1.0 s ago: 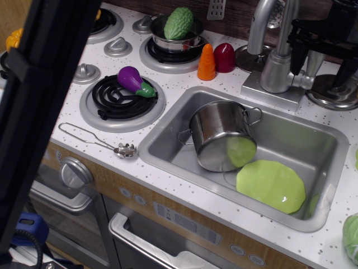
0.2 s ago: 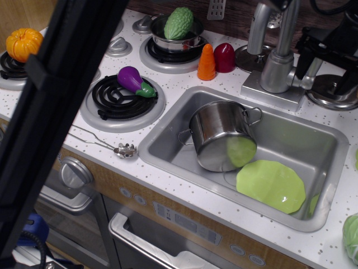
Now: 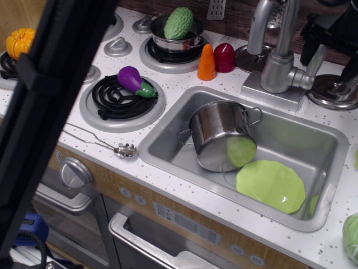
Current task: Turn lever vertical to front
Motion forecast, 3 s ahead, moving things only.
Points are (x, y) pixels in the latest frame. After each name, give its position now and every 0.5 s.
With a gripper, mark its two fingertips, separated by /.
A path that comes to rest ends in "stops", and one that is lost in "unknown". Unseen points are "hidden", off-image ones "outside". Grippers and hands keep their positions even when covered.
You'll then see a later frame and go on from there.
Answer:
grey faucet lever: (312, 66) (312, 66) (312, 66) (312, 68) (309, 75) (307, 80) hidden
black gripper: (304, 64)/(342, 81) (301, 52)/(339, 68) (300, 50)/(336, 66) (307, 57)/(327, 64) (301, 71)/(321, 77) (298, 82)/(318, 88) (291, 123)/(300, 125)

